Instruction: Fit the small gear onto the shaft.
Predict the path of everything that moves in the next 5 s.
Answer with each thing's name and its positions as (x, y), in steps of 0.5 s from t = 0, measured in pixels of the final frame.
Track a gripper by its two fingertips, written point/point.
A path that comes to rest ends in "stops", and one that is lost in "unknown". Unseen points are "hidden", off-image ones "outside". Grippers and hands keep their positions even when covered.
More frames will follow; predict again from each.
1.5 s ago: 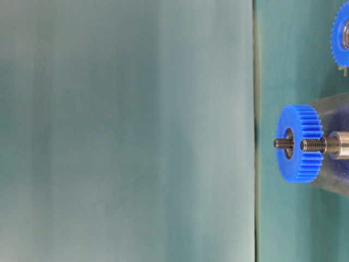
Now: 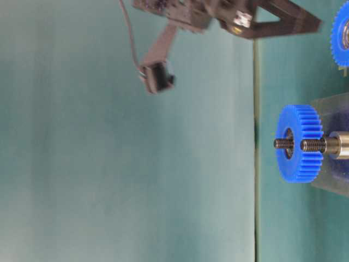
small blue gear: (348, 34) (348, 30) (348, 26) (343, 27) (315, 50) (299, 81) (302, 126) (307, 144) (314, 145) (317, 145) (317, 145)
black robot gripper: (320, 25)/(317, 23) (330, 24)/(328, 21) (340, 22)/(338, 20) (342, 25)/(340, 23) (308, 49)/(305, 46) (288, 81)/(285, 78) (291, 125)/(286, 122) (295, 144)/(287, 137) (300, 145)/(286, 134) (300, 142)/(286, 131) (291, 136)/(288, 135)

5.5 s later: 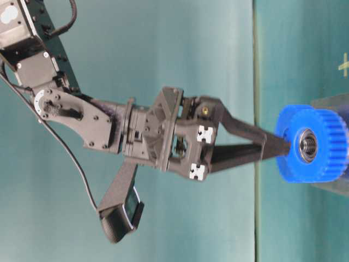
black robot gripper: (291, 147)/(287, 145) (297, 126)/(294, 124) (331, 85)/(327, 84) (305, 104)/(302, 101) (271, 149)/(270, 146) (281, 143)/(279, 140) (291, 137)/(288, 135) (299, 125)/(296, 123) (301, 102)/(296, 97) (307, 155)/(296, 133) (308, 159)/(292, 139)

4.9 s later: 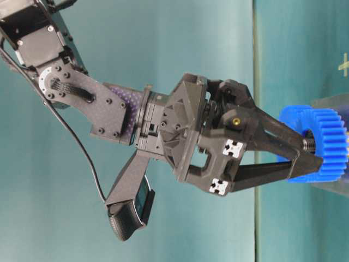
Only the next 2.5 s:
black robot gripper: (322, 163)/(304, 142) (245, 125)/(240, 108) (217, 45)/(219, 40) (214, 30)/(217, 23) (215, 19)/(220, 11) (220, 15)/(226, 7)

